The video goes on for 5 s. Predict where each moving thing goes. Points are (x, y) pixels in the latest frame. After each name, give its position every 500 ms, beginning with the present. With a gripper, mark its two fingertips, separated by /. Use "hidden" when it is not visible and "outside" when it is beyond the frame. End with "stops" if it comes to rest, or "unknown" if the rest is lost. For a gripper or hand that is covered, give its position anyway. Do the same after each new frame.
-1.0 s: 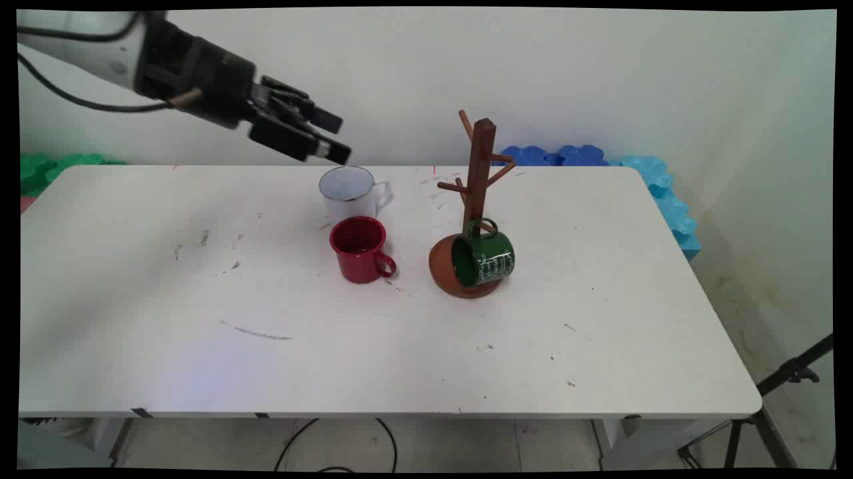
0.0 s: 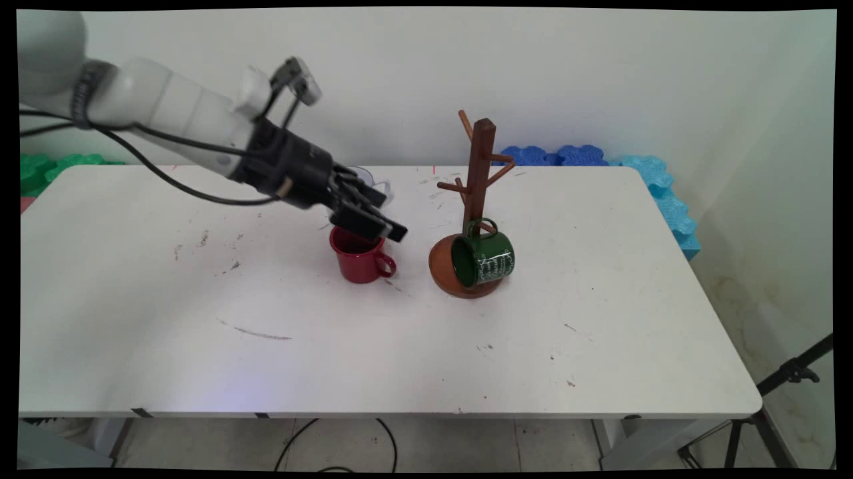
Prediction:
green mug with white pattern: (484, 257) (484, 257) (484, 257) (484, 257) (484, 257) (484, 257) (484, 257) (485, 255) (488, 255) (498, 258) (508, 261)
black robot gripper: (404, 234)/(384, 201) (427, 255)/(404, 221) (448, 271)/(424, 238) (467, 284)/(444, 251) (481, 289)/(460, 255) (492, 285)/(472, 254) (501, 283)/(482, 253) (500, 273)/(492, 261) (500, 272)/(496, 265) (509, 276)/(505, 270) (516, 281)/(512, 275)

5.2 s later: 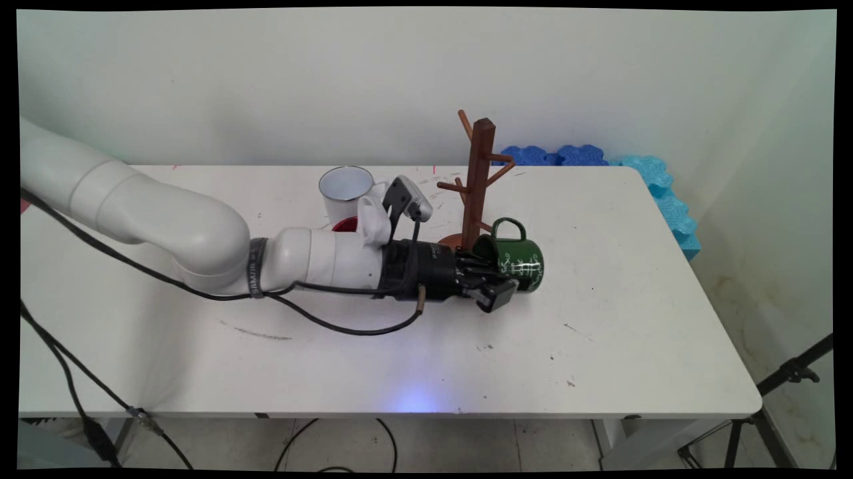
green mug with white pattern: (512, 262) (504, 260) (487, 249) (463, 239) (430, 234) (397, 229) (360, 238) (336, 259) (341, 278) (347, 294) (358, 303)
black robot gripper: (518, 283)/(514, 277) (507, 283)/(504, 277) (489, 273)/(487, 267) (463, 264)/(462, 258) (425, 259)/(425, 252) (387, 253)/(388, 246) (350, 264)/(352, 257) (329, 286)/(330, 280) (335, 303)/(335, 297) (342, 318)/(342, 311) (351, 325)/(351, 319)

